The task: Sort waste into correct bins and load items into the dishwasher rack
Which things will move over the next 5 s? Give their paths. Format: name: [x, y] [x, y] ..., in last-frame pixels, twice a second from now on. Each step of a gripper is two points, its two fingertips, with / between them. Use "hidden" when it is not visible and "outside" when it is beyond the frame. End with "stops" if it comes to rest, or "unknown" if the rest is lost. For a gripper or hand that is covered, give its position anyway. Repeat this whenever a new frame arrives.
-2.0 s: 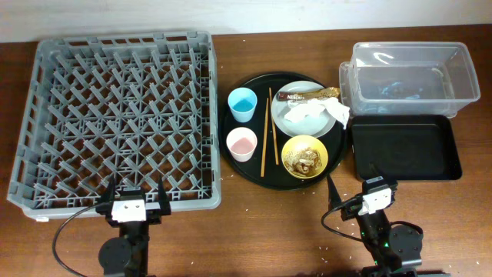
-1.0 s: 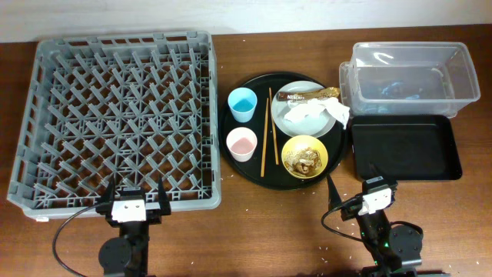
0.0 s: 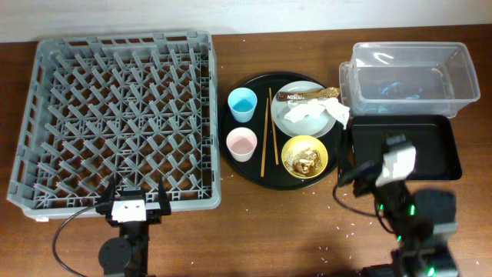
gold coffee wrapper: [308, 95] [308, 95] [308, 95] [308, 95] [308, 95] [306, 103] [349, 50] [392, 55] [382, 75] hidden [382, 73]
crumpled white napkin: [317, 112] [317, 112] [317, 112] [317, 112] [317, 112] [319, 113] [357, 79] [395, 75] [397, 87] hidden [400, 87]
robot's left gripper: [115, 179]/[158, 176] [112, 175]/[157, 173] [99, 108]/[147, 110] [108, 110]/[152, 112] stops
robot's right gripper: [338, 144]/[381, 132] [317, 107]/[354, 96] [332, 78]/[370, 87] [311, 75]/[342, 94] [300, 86]/[323, 106] [307, 100]/[311, 103] [335, 54]/[335, 54] [405, 48]/[405, 48] [382, 47]/[410, 67] [308, 101]/[331, 103] [275, 147]/[294, 144]

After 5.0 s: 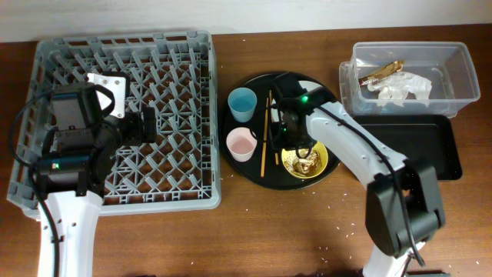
yellow bowl: [304, 157] [304, 157] [320, 148] [372, 118] [372, 131] [381, 128] [388, 118] [388, 115] [371, 112] [328, 133] [312, 155]
food scraps: [304, 161] [304, 161] [321, 153] [376, 124] [380, 142] [385, 149] [389, 152] stops
robot's right gripper: [275, 147]/[294, 144] [280, 153]/[290, 153] [290, 154]/[290, 154] [356, 110]/[356, 110] [372, 120]/[372, 120] [375, 123]/[375, 123] [392, 112]/[392, 112] [393, 111]/[393, 111] [397, 103]/[397, 103] [298, 147]/[298, 147] [288, 163]/[297, 160]

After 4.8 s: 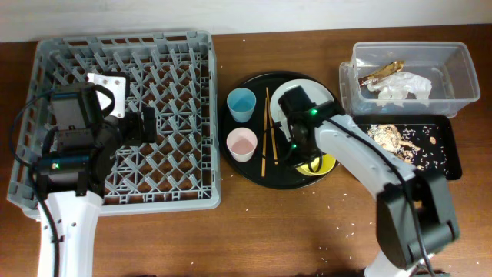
pink cup: [241, 144] [241, 144] [241, 144] [245, 146] [253, 132] [247, 110] [239, 105] [236, 106] [230, 109] [226, 109] [181, 95]
robot's left gripper: [108, 110]/[153, 112] [108, 110]/[153, 112] [108, 110]/[153, 113] [113, 112]/[157, 114] [153, 108]/[188, 115] [218, 111]/[217, 116] [225, 112]/[224, 119] [232, 113]/[232, 122] [233, 114]/[231, 122] [232, 112]/[230, 118] [177, 106]/[190, 101]
robot's right gripper: [293, 161]/[293, 161] [271, 149]/[293, 144] [247, 135]/[263, 134] [255, 140]/[264, 140] [279, 124]/[279, 124] [259, 108]/[259, 108] [252, 102]/[252, 102] [256, 101]/[256, 101] [243, 108]/[243, 108] [233, 109]/[240, 109] [261, 107]/[281, 113]

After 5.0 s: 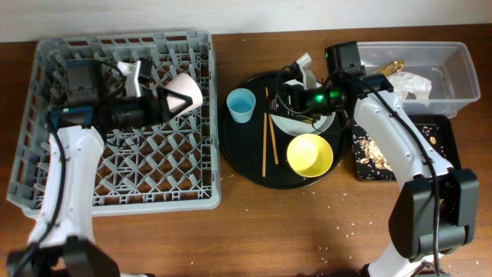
pink cup: [181, 95] hidden hidden hidden hidden [198, 158] stops
blue cup: [241, 105] [241, 105] [241, 105] [241, 105] [241, 105] [243, 106] [255, 93] [256, 73] [239, 82] [232, 84] [224, 85]
robot's left gripper: [177, 106]/[190, 101] [163, 158]/[189, 157] [170, 155]/[195, 155] [177, 164]/[203, 164] [174, 138]/[212, 138] [153, 110]/[192, 103] [149, 112]/[189, 104] [209, 95]/[234, 93] [220, 92]/[237, 91] [224, 92]/[236, 92] [220, 91]/[232, 91]
robot's right gripper: [261, 107]/[281, 113] [270, 119]/[295, 123] [270, 121]/[296, 125] [271, 122]/[297, 126] [271, 100]/[293, 101] [249, 102]/[267, 103] [260, 115]/[261, 115] [261, 78]/[261, 78] [236, 86]/[236, 86] [224, 89]/[224, 89] [222, 85]/[231, 86]

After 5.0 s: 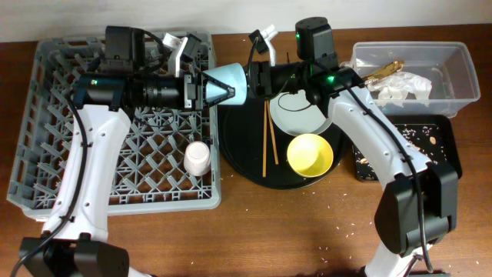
blue cup: [224, 85] [186, 91] [195, 119] [196, 122] stops
robot's left gripper: [220, 91]/[232, 91] [169, 99]/[193, 98] [181, 122]/[204, 122] [173, 109]/[208, 110] [179, 91]/[218, 93] [234, 97]/[271, 103] [271, 137]/[297, 144] [285, 144]/[294, 147] [289, 148]/[296, 150] [277, 122]/[277, 122] [137, 38]/[137, 38]
robot's right gripper: [222, 85]/[231, 86] [265, 104]/[288, 110] [274, 112]/[301, 117] [282, 113]/[309, 118] [352, 96]/[383, 111] [368, 100]/[401, 115] [369, 101]/[405, 116] stops

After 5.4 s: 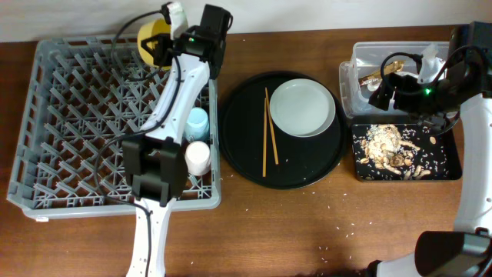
yellow bowl: [155, 44] [164, 48] [173, 52] [176, 54] [176, 54] [182, 61] [190, 71] stops
robot's left gripper: [145, 46]/[145, 46] [162, 52]/[162, 52] [167, 51]/[167, 51] [168, 54]/[168, 54] [167, 52]/[167, 52] [179, 52]/[184, 54] [193, 40]/[217, 52] [263, 74]/[289, 82] [275, 92]/[295, 94] [268, 89]/[286, 95] [272, 86]/[288, 92]

